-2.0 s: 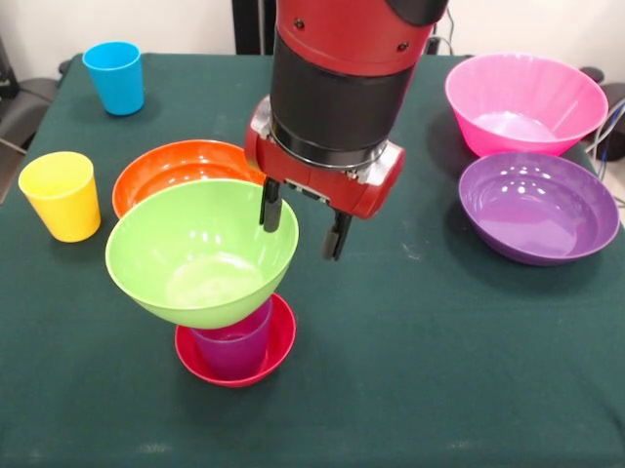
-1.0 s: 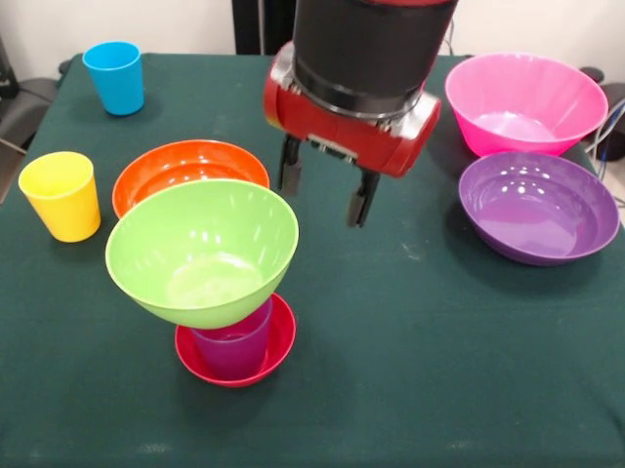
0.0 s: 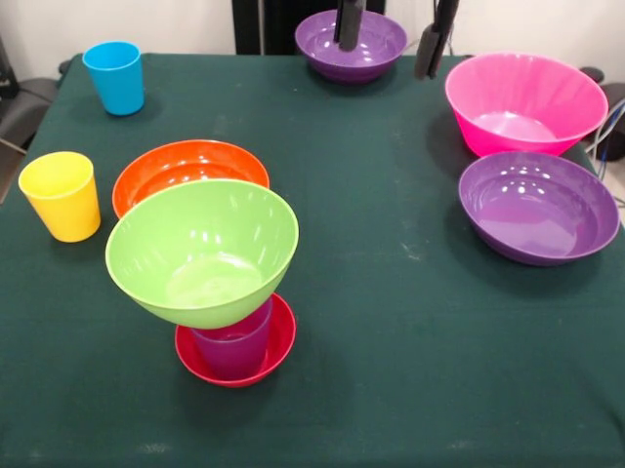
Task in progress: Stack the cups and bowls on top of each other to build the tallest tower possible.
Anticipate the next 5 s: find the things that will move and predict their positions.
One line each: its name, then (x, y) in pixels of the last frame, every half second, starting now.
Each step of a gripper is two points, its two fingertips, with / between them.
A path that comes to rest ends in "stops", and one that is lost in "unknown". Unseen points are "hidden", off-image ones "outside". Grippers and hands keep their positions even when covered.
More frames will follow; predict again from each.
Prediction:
robot gripper: (346, 48)/(424, 77) (347, 51)/(420, 77) (349, 93)/(417, 117) (363, 101)/(427, 125) (383, 97)/(445, 121) (396, 112)/(460, 134) (403, 145)/(467, 168) (416, 173)/(477, 198) (434, 179)/(491, 206) (442, 182)/(497, 208) (431, 182)/(485, 207)

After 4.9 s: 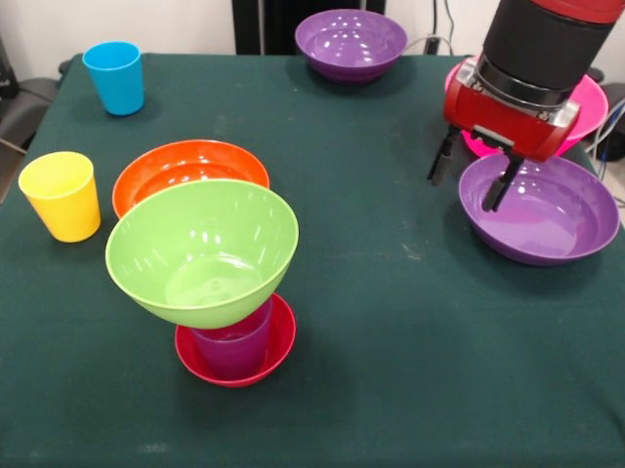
robot gripper: (435, 183)/(489, 210) (417, 175)/(467, 199) (441, 149)/(490, 174) (481, 135)/(532, 158) (474, 137)/(525, 160) (450, 148)/(499, 172) (440, 162)/(485, 185) (432, 171)/(475, 193) (432, 173)/(474, 195) (440, 172)/(482, 195) (441, 178)/(481, 201)

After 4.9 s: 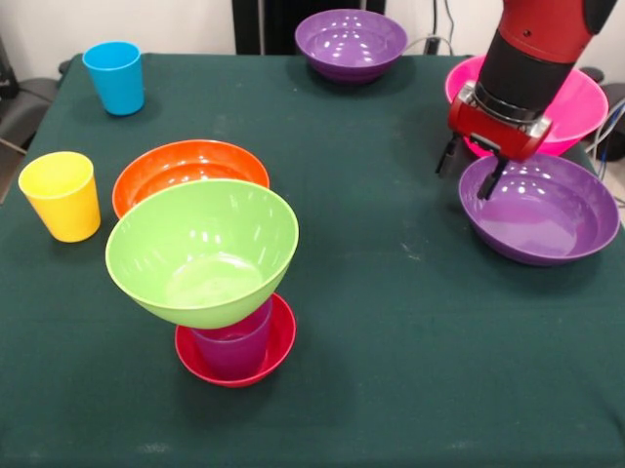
large purple bowl: (539, 209) (539, 209) (543, 210) (545, 211) (545, 211) (545, 211) (545, 211) (547, 212) (553, 221) stops
robot gripper: (441, 175)/(482, 198) (438, 189)/(478, 212) (447, 195)/(486, 216) (449, 195)/(488, 217) (449, 195)/(488, 217) (449, 194)/(488, 216) (453, 191)/(495, 212) (459, 187)/(498, 206) (468, 190)/(485, 199) (468, 189)/(481, 197) (470, 185)/(482, 193)

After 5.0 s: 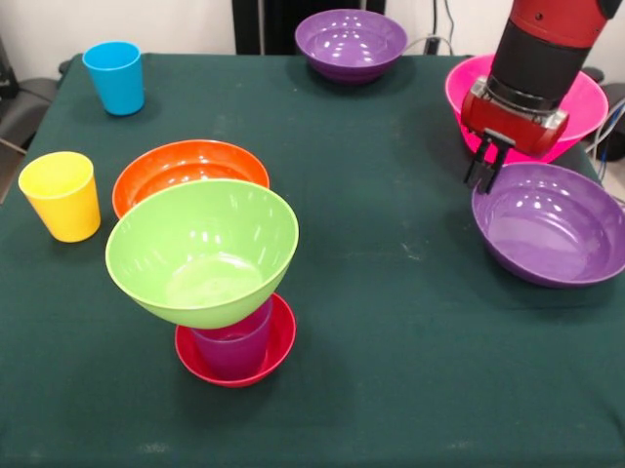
large purple bowl: (553, 225) (541, 209) (516, 171) (497, 157) (462, 141) (414, 122) (399, 109) (405, 107) (393, 114) (352, 134) (353, 167)
robot gripper: (470, 185)/(482, 193) (489, 143)/(501, 151) (484, 94)/(499, 100) (466, 74)/(481, 82) (431, 51)/(446, 59) (377, 20)/(394, 29) (357, 3)/(374, 7) (357, 0)/(376, 0) (339, 0)/(358, 0) (293, 0)/(313, 8) (289, 37)/(311, 46)

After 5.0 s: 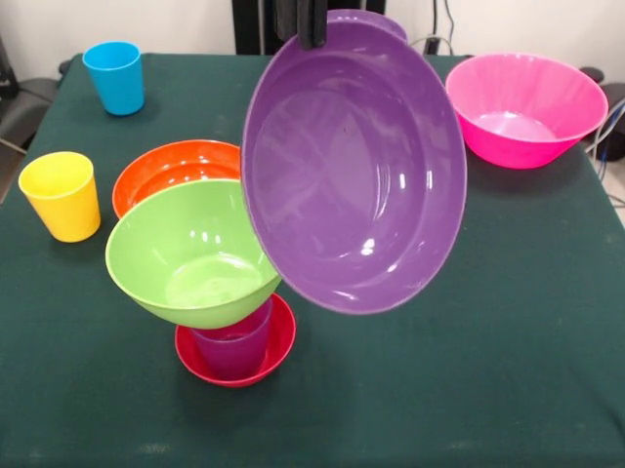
large purple bowl: (353, 167) (339, 189) (323, 182) (324, 178) (318, 176) (268, 169) (231, 164) (222, 162) (223, 161) (216, 180) (215, 223)
robot gripper: (289, 37)/(311, 46) (274, 66)/(298, 74) (254, 65)/(278, 73) (255, 57)/(279, 66) (248, 54)/(272, 62) (194, 48)/(218, 57) (154, 43)/(178, 51) (144, 41)/(168, 49) (144, 40)/(169, 48) (139, 57)/(163, 65) (140, 105)/(163, 113)

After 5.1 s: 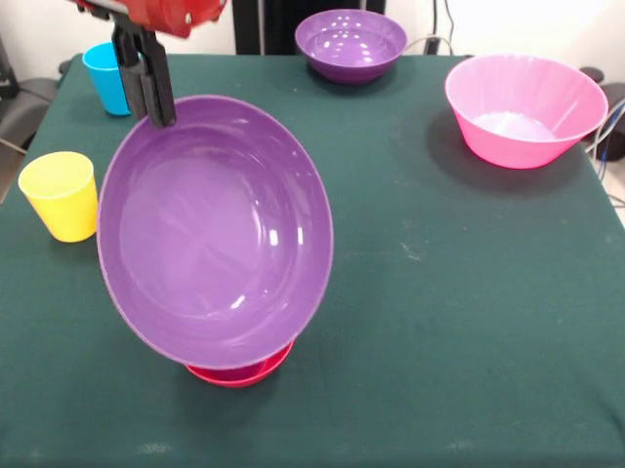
large purple bowl: (215, 232) (223, 243) (225, 234) (225, 220) (229, 201) (230, 191) (224, 168) (222, 117) (223, 110) (205, 136) (191, 152)
robot gripper: (141, 116)/(163, 124) (150, 129)/(171, 137) (151, 122)/(173, 129) (149, 107)/(172, 114) (156, 82)/(180, 89) (159, 67)/(183, 75) (151, 44)/(177, 52) (146, 0)/(171, 0) (148, 0)/(173, 0) (135, 15)/(157, 23) (122, 34)/(145, 42)

